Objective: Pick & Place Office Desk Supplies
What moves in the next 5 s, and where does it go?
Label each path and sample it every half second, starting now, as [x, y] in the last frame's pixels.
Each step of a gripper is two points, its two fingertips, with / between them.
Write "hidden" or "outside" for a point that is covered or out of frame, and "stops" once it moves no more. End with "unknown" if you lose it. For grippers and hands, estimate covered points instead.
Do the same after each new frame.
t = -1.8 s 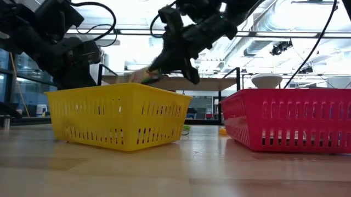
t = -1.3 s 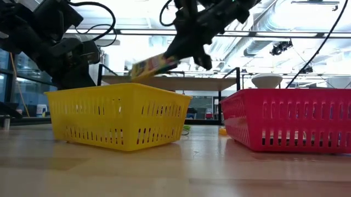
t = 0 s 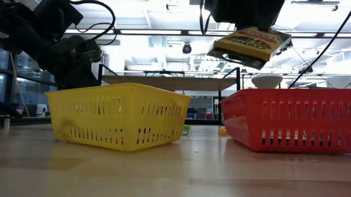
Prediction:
yellow crayon box: [250, 48] [266, 73] [272, 84] [264, 91] [265, 96] [265, 96] [262, 98] [264, 98] [266, 95] [268, 93] hidden
red plastic basket: [292, 120] [292, 120] [291, 120] [286, 120] stops
robot's right gripper: [262, 32]/[261, 35] [277, 57]/[275, 59] [280, 63]/[278, 66] [276, 65]/[270, 75] [272, 71]/[263, 82] [263, 72]/[255, 82] [271, 70]/[263, 81] [260, 69]/[253, 79] [265, 58]/[257, 70] [263, 58]/[255, 68] [263, 54]/[255, 66]

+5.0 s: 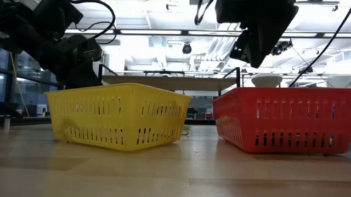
robot's left gripper: [109, 95]/[110, 91] [109, 95]/[110, 91] [107, 98]/[108, 95] [110, 89]/[112, 87] [103, 104]/[107, 104] [106, 114]/[110, 115] [106, 125]/[110, 126] [100, 129]/[101, 131] [104, 128]/[105, 130] [118, 125]/[118, 127] [127, 122]/[125, 124]
robot's right gripper: [263, 54]/[255, 66] [256, 55]/[249, 66] [209, 40]/[205, 50] [201, 32]/[197, 43] [200, 34]/[197, 44] [202, 35]/[198, 45] [202, 35]/[197, 45] [189, 45]/[188, 55] [161, 68]/[165, 78] [160, 66]/[163, 76] [163, 74]/[167, 83]

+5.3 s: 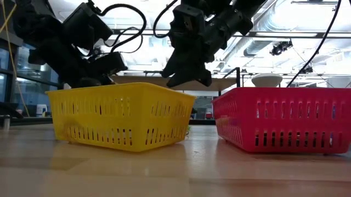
robot's left gripper: [131, 118]/[129, 120] [139, 102]/[139, 103] [126, 113]/[125, 115] [116, 115]/[114, 118] [120, 119]/[117, 122] [129, 124]/[126, 127] [135, 123]/[132, 125] [139, 119]/[137, 121] [140, 118]/[137, 121] [138, 119]/[136, 122] [137, 125]/[134, 127]
robot's right gripper: [163, 75]/[167, 84] [163, 75]/[167, 84] [163, 75]/[168, 84] [166, 91]/[171, 99] [169, 94]/[175, 102] [176, 102]/[182, 108] [179, 121]/[186, 126] [171, 119]/[179, 125] [157, 109]/[166, 118] [166, 120]/[175, 128] [160, 125]/[169, 134]

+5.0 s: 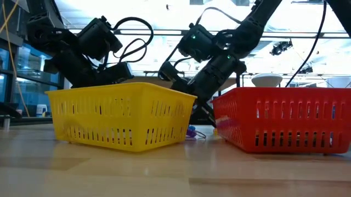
orange-yellow binder clip: [218, 131] [218, 131] [216, 131] [216, 131] [216, 131] [216, 131] [214, 130] [212, 131] stops
robot's left gripper: [137, 125]/[134, 127] [138, 126]/[135, 127] [136, 127]/[133, 128] [131, 132]/[128, 133] [130, 132]/[128, 133] [134, 129]/[131, 130] [141, 123]/[139, 124] [138, 126]/[136, 126] [131, 131]/[129, 132] stops
robot's right gripper: [160, 125]/[169, 134] [160, 125]/[169, 134] [155, 118]/[163, 127] [153, 102]/[161, 112] [169, 122]/[178, 129] [169, 122]/[178, 129] [162, 124]/[171, 132] [156, 117]/[164, 126] [153, 113]/[161, 122] [156, 115]/[158, 118] [156, 115]/[157, 116]

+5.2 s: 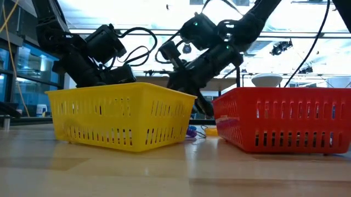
white and green crayon box: hidden hidden hidden [196, 75] [215, 63] [237, 56] [272, 78] [285, 81] hidden hidden hidden
robot's left gripper: [131, 131]/[129, 132] [134, 122]/[133, 123] stops
robot's right gripper: [156, 104]/[156, 105] [173, 89]/[173, 89] [178, 79]/[178, 79] [207, 57]/[208, 58] [244, 45]/[244, 46] [272, 37]/[272, 38] [285, 67]/[285, 67] [293, 73]/[294, 73] [280, 73]/[285, 78] [274, 66]/[287, 82] [266, 54]/[276, 70]

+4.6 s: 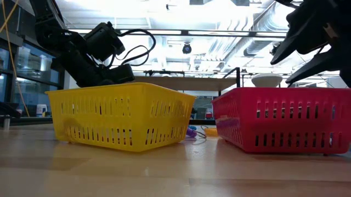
robot's right gripper: [274, 66]/[287, 81] [259, 46]/[269, 62] [225, 30]/[230, 43] [213, 34]/[217, 47] [207, 47]/[208, 57] [211, 72]/[211, 77] [215, 105]/[214, 108] [217, 125]/[216, 126] [220, 128]/[219, 128] [216, 132]/[215, 132] [216, 132]/[216, 132]

